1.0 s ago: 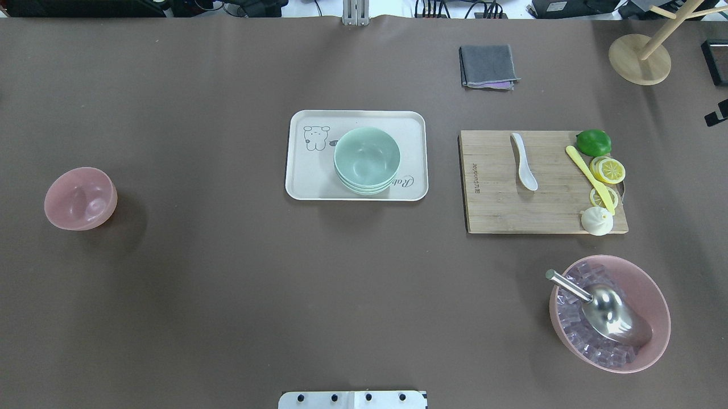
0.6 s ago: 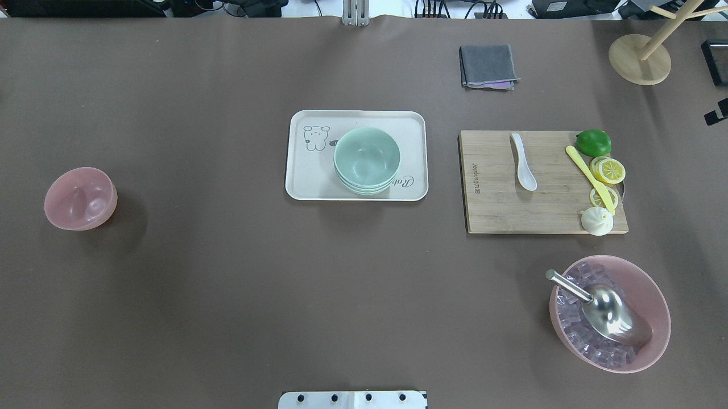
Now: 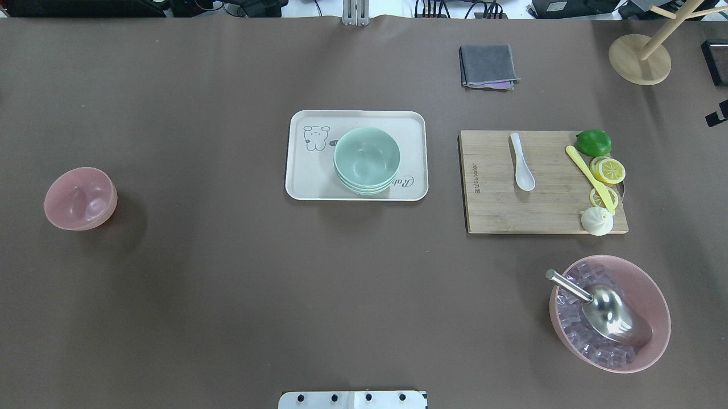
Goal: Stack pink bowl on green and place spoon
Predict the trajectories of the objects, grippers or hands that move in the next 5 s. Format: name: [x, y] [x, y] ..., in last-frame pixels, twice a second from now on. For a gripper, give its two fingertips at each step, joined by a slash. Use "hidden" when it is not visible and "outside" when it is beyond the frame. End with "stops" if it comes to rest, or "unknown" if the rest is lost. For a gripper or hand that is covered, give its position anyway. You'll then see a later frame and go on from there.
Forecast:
small pink bowl: [81, 199] [81, 199] [81, 199] [81, 199] [81, 199] [81, 199] [83, 196] [143, 152] [259, 118] [337, 122] [366, 144]
robot's left gripper: outside outside outside outside [3, 162]/[40, 172] [29, 187]/[62, 194] [52, 192]/[59, 194] [107, 158]/[108, 159] [228, 118]/[230, 118] [318, 132]/[320, 132] [337, 142]/[339, 142]
robot's right gripper: [710, 123]/outside [714, 118]/outside [723, 120]/outside [720, 122]/outside [713, 128]/outside [709, 124]/outside [706, 121]/outside [675, 108]/[713, 110] [582, 120]/[622, 125] [532, 144]/[573, 145] [521, 151]/[561, 152]

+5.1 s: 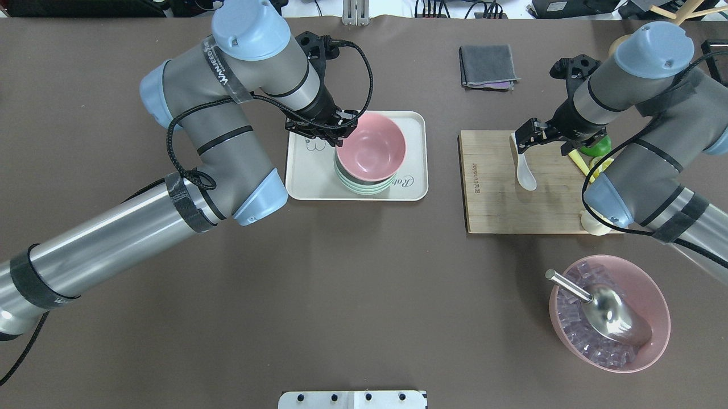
white ceramic spoon: [524, 165] [524, 165] [510, 162] [462, 154] [414, 145] [379, 145] [375, 150] stops
robot's left gripper: [336, 142]/[340, 142] [318, 143]/[345, 144] [308, 140]/[349, 140] [298, 131]/[339, 131] [182, 106]/[218, 112] [140, 100]/[175, 108] [102, 87]/[137, 95] outside/[30, 83] outside/[0, 106] outside outside
robot's right gripper: [520, 151]/[560, 153] [508, 150]/[547, 152] [507, 150]/[530, 152] [503, 149]/[506, 149] [429, 120]/[433, 121] [380, 121]/[386, 124] [478, 97]/[516, 109] [673, 81]/[711, 83] outside stops

